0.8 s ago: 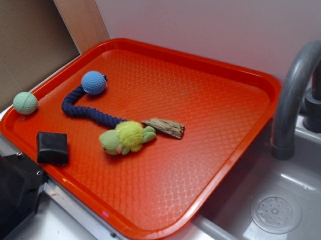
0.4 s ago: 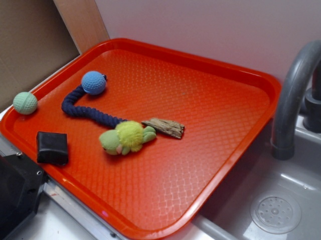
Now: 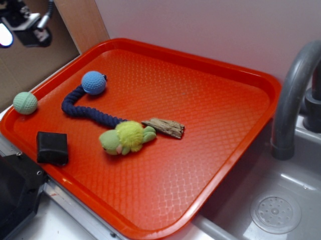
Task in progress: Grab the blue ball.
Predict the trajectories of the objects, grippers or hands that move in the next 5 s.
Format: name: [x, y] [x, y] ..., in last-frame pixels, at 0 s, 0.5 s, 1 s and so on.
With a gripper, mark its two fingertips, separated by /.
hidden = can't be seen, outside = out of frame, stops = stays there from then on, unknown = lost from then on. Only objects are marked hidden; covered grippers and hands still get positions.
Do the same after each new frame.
blue ball: [94, 83] [94, 83] [94, 84] [94, 85] [96, 83] [100, 81] [104, 79] [100, 76] [84, 67] [85, 48] [85, 28]
robot's right gripper: [13, 44]/[43, 43] [48, 73]/[79, 71] [66, 80]/[90, 79] [71, 77]/[90, 84] [71, 77]/[89, 84] [86, 70]/[104, 80] [100, 75]/[116, 87] [100, 76]/[114, 85] [65, 53]/[80, 57] [77, 24]/[95, 30] [81, 24]/[99, 29]

